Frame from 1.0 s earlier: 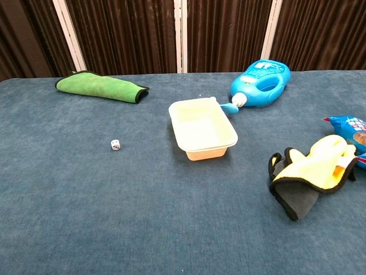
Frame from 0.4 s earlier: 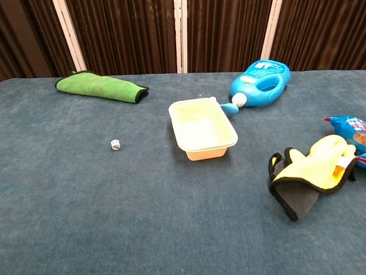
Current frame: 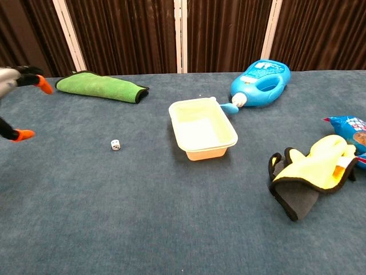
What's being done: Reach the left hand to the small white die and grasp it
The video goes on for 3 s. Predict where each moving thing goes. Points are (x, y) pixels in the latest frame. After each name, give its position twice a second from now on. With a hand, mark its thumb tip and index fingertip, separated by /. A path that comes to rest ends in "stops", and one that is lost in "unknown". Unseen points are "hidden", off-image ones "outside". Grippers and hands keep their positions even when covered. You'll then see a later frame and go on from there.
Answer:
small white die: (116, 145) (116, 145) (116, 145) (116, 145) (117, 143) (115, 125) (109, 108)
left robot hand: (33, 133)/(50, 92) (95, 143)/(103, 125) (112, 148)/(116, 133) (116, 149)/(118, 137) (117, 147)/(120, 138) (114, 128)/(118, 119) (108, 112)/(113, 101)

